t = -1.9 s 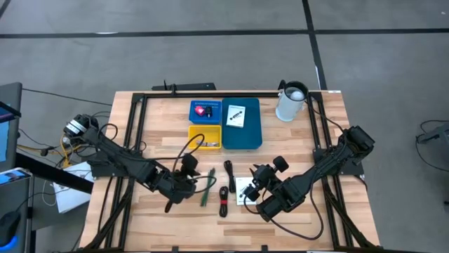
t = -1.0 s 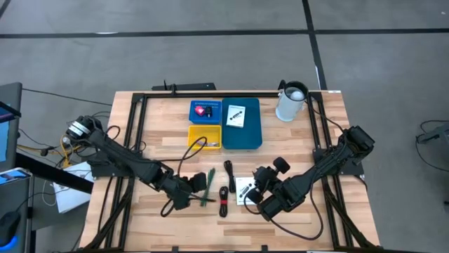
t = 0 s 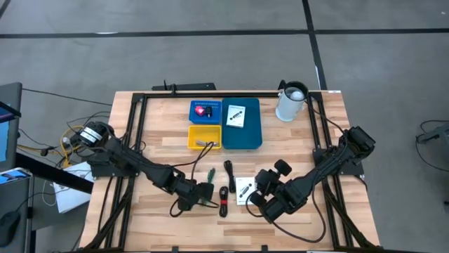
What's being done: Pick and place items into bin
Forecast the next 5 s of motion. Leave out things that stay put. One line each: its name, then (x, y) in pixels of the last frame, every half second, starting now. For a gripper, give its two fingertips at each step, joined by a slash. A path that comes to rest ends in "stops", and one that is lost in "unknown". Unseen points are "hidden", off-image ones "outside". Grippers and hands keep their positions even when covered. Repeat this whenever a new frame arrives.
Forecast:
green twist-tie bundle: (208, 187) (208, 187) (208, 187) (207, 186) (210, 167) (203, 142) (198, 125) hidden hidden hidden (203, 133)
robot's left gripper: (208, 192)/(202, 190) (209, 189)/(204, 188) (211, 193)/(205, 191) (207, 188)/(206, 188) (213, 171)/(213, 171) (204, 136)/(204, 136) (201, 126)/(201, 126) stops

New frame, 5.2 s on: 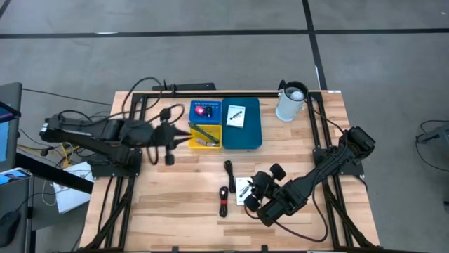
coiled black cable: (230, 176) (230, 176) (230, 176) (230, 176) (226, 171) (207, 145) (205, 130) stops
white booklet: (246, 191) (246, 191) (246, 191) (248, 191) (258, 188) stops
robot's left gripper: (192, 134)/(193, 136) (183, 155)/(183, 157) (182, 164)/(181, 166) (180, 170)/(179, 172) stops
robot's right gripper: (248, 180)/(251, 177) (238, 173)/(241, 170) (228, 171)/(232, 168) (224, 174)/(230, 168) (222, 170)/(223, 168) (198, 144)/(199, 141) (200, 125)/(202, 123) (200, 124)/(202, 122) stops

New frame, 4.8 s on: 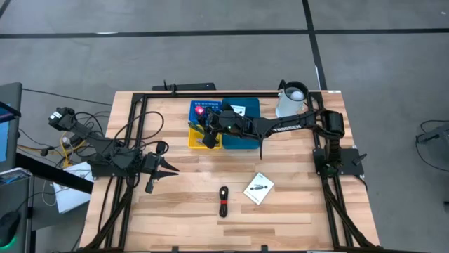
black cable with red strap: (224, 202) (224, 202) (224, 202) (224, 202) (224, 202) (222, 202) (206, 209) stops
robot's left gripper: (179, 172)/(179, 174) (179, 172)/(179, 174) (179, 172)/(179, 174) (179, 172)/(179, 174) (179, 172)/(179, 174) (179, 172)/(179, 174) (180, 172)/(179, 175) (180, 172)/(179, 174) (179, 175)/(179, 177) (183, 173)/(183, 176) (199, 176)/(196, 185)
robot's right gripper: (200, 124)/(203, 119) (200, 125)/(203, 119) (205, 144)/(207, 137) (213, 184)/(216, 178) (220, 197)/(225, 192) (219, 202)/(225, 197) (219, 208)/(225, 203) (208, 208)/(215, 202) (197, 204)/(199, 196) (220, 182)/(221, 175) (237, 172)/(239, 165)

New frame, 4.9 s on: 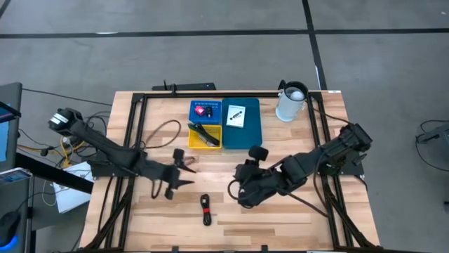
black cable with red strap: (206, 209) (206, 209) (206, 209) (206, 209) (207, 210) (204, 199) (201, 158) hidden hidden hidden hidden
robot's left gripper: (196, 173)/(194, 181) (202, 203)/(195, 209) (209, 203)/(202, 207) (206, 201)/(199, 206) (206, 202)/(200, 206) (200, 195)/(199, 195) (191, 153)/(190, 154) (192, 135)/(191, 136) (192, 127)/(191, 129) (193, 132)/(192, 135) (194, 130)/(193, 136)
robot's right gripper: (234, 175)/(235, 168) (251, 165)/(254, 159) (263, 160)/(266, 154) stops

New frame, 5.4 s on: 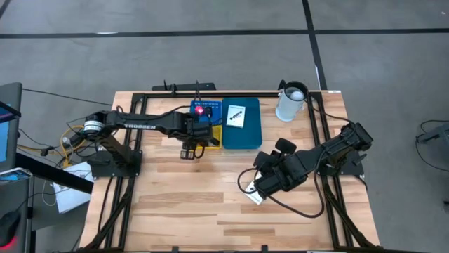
white booklet: (258, 188) (258, 188) (258, 188) (258, 188) (258, 188) (257, 189) (256, 191) (254, 193) (249, 197) stops
robot's left gripper: (193, 135)/(192, 142) (221, 129)/(223, 136) (216, 152)/(216, 160) (210, 160)/(211, 167) (210, 161)/(211, 169) (210, 164)/(210, 172) (210, 164)/(210, 172) (210, 164)/(210, 172) (207, 186)/(204, 193) (218, 199)/(216, 206) (227, 195)/(226, 203)
robot's right gripper: (265, 165)/(268, 159) (264, 169)/(267, 163) (266, 168)/(270, 163) (263, 182)/(267, 178) (262, 186)/(265, 182) (272, 184)/(276, 180) (271, 177)/(274, 173) (267, 184)/(270, 180) (261, 190)/(265, 186) (261, 190)/(265, 186) (258, 193)/(261, 188)

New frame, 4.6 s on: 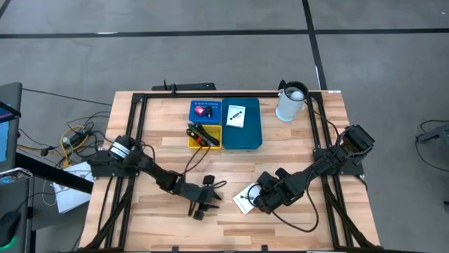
white booklet: (248, 198) (246, 199) (245, 200) (246, 199) (246, 200) (249, 202) (253, 203) (256, 204) (258, 204) (257, 205) (256, 207)
robot's left gripper: (222, 200)/(220, 207) (227, 195)/(226, 202) (228, 193)/(227, 200) (229, 195)/(227, 202) (232, 200)/(230, 208) (232, 195)/(231, 203) (232, 194)/(231, 201) (241, 203)/(239, 210) stops
robot's right gripper: (261, 191)/(264, 187) (258, 192)/(261, 188) (253, 192)/(256, 188) (257, 192)/(261, 188) (259, 194)/(262, 190) (257, 195)/(260, 191) (253, 195)/(256, 191) (248, 192)/(251, 188) (260, 188)/(263, 184) (280, 189)/(283, 185) (270, 198)/(273, 194)

